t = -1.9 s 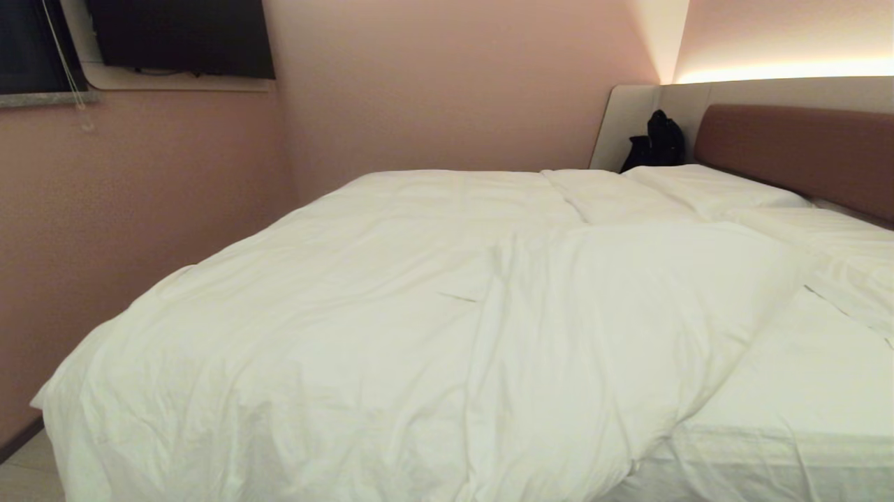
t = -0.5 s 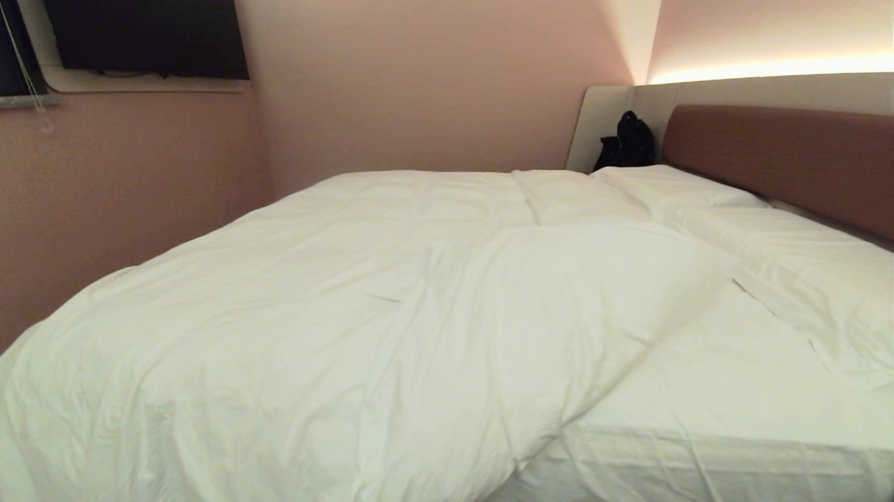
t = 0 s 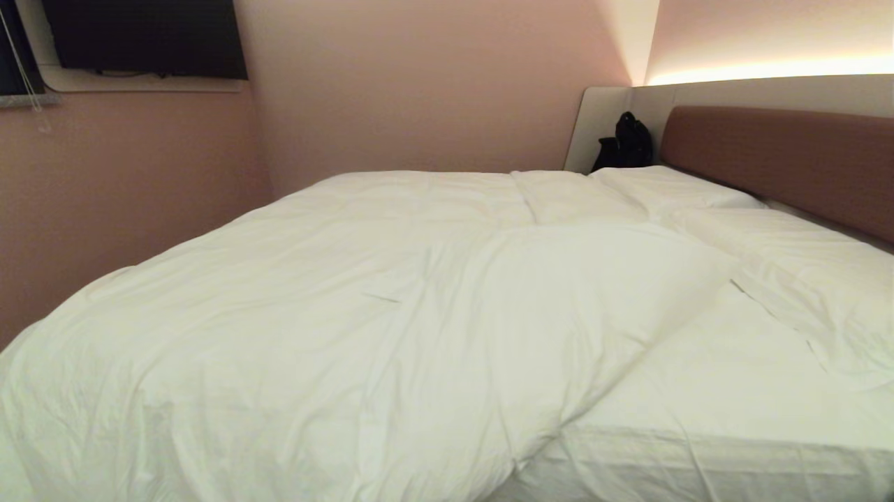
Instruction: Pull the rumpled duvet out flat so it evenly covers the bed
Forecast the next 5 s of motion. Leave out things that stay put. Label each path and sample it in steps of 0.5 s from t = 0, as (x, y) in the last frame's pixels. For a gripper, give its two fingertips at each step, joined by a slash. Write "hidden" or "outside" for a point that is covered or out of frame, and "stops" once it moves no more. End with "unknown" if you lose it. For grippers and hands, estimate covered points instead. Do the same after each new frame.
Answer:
white duvet: (351, 340) (328, 337) (319, 337) stops
robot's right gripper: outside outside outside outside outside outside outside (715, 208)/(715, 208) (579, 222)/(579, 222) (539, 266)/(539, 266) (503, 285)/(519, 277)

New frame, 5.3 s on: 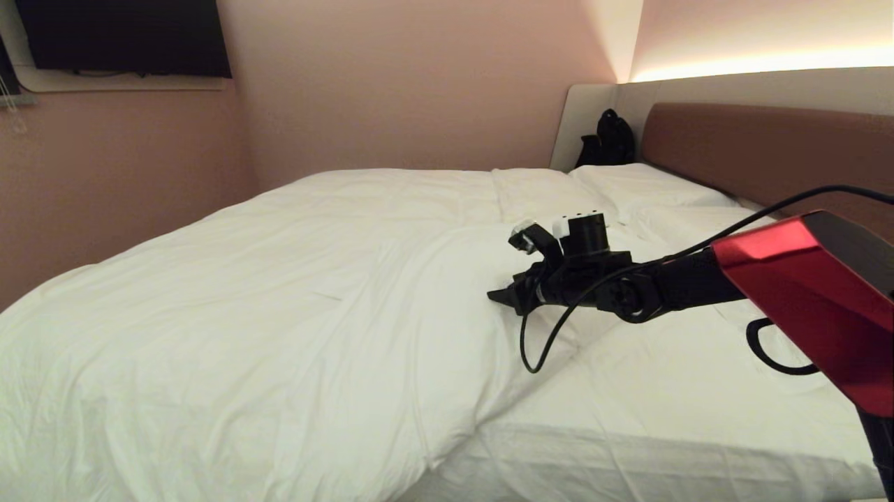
robot's right gripper: (491, 293)/(516, 277) (477, 316)/(507, 292) (479, 334)/(502, 315) (492, 319)/(493, 319) (505, 300)/(505, 300) (523, 292)/(523, 291) (511, 270)/(536, 261) (512, 290)/(549, 281) (514, 326)/(552, 314) (513, 340)/(550, 327) (526, 338)/(545, 332)

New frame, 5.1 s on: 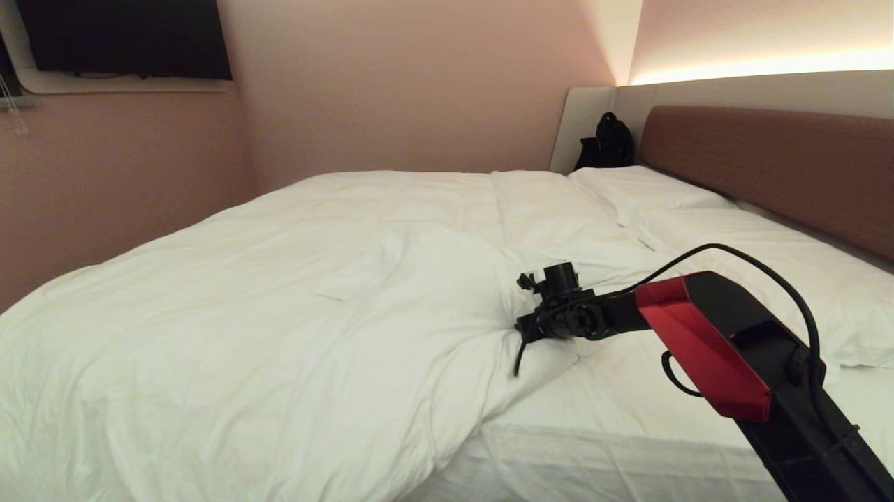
white duvet: (317, 339) (318, 338) (321, 336) (339, 339) (348, 341) stops
robot's right gripper: (527, 338)/(545, 332) (533, 324)/(547, 321) (552, 300)/(552, 300) (614, 323)/(614, 323) (699, 391)/(699, 391) (679, 378)/(699, 373) (605, 299)/(644, 287) (519, 297)/(559, 280) (496, 330)/(535, 313) (501, 347)/(535, 332) (512, 349)/(529, 341)

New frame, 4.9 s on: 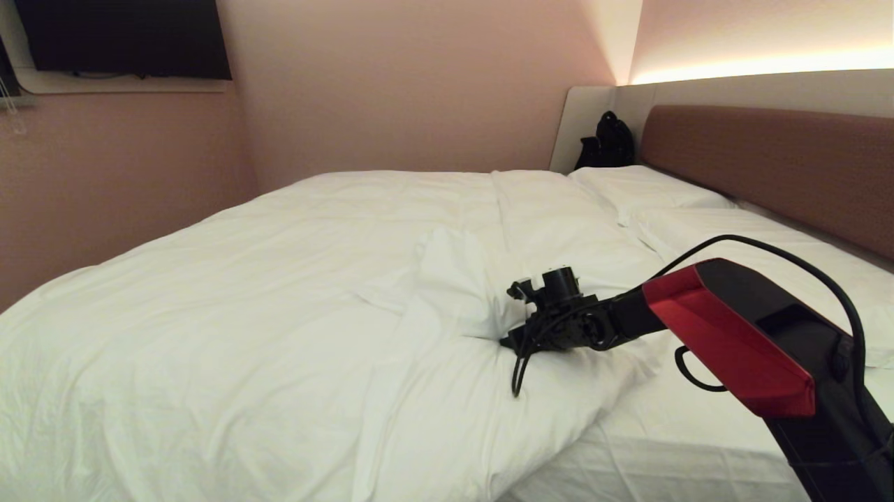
white duvet: (348, 344) (350, 344) (355, 343) (371, 349) (383, 351) stops
robot's right gripper: (510, 350)/(530, 341) (527, 335)/(527, 335) (556, 319)/(557, 319) (642, 376)/(643, 375) (680, 432)/(698, 422) (681, 426)/(722, 395) (602, 375)/(652, 349) (554, 354)/(608, 342) (588, 347)/(657, 353) (621, 407)/(701, 426) (613, 413)/(690, 435)

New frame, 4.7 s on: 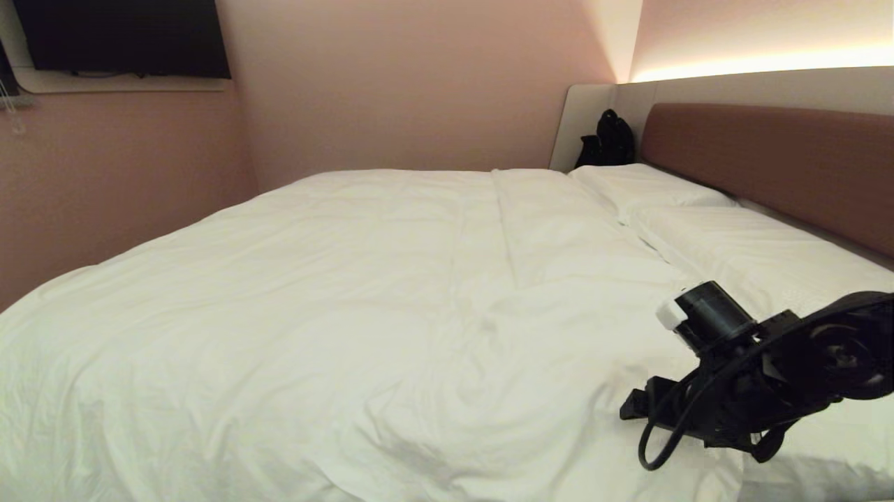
white duvet: (387, 351) (387, 351) (387, 351) (387, 351) (387, 351) (387, 351) (386, 351) (386, 351) (388, 351) (396, 351) (406, 354)
robot's right gripper: (623, 415)/(703, 437) (603, 404)/(676, 426) (599, 392)/(673, 419) (594, 382)/(666, 412) (578, 370)/(641, 401) (579, 382)/(639, 409) (591, 397)/(632, 413) (612, 408)/(612, 408) (624, 396)/(624, 396) (719, 422)/(719, 422) (834, 461)/(834, 461)

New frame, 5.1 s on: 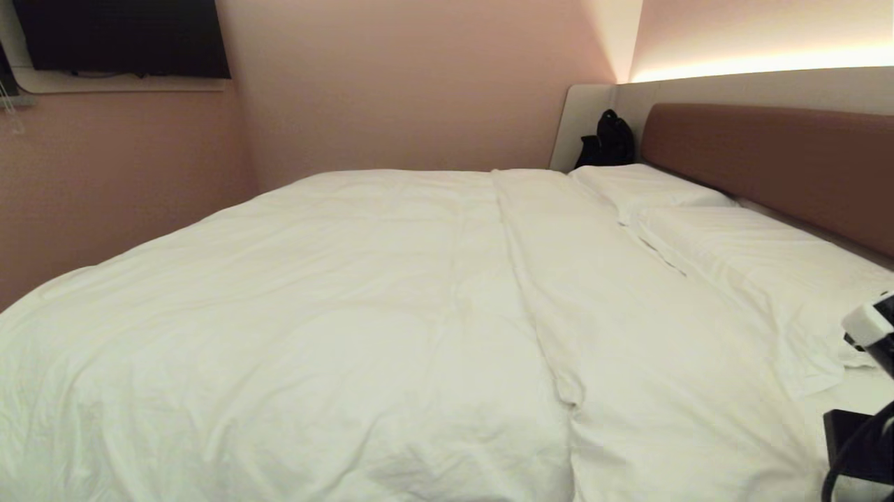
robot's right gripper: (850, 465)/(850, 465) outside outside outside outside outside outside outside outside outside outside

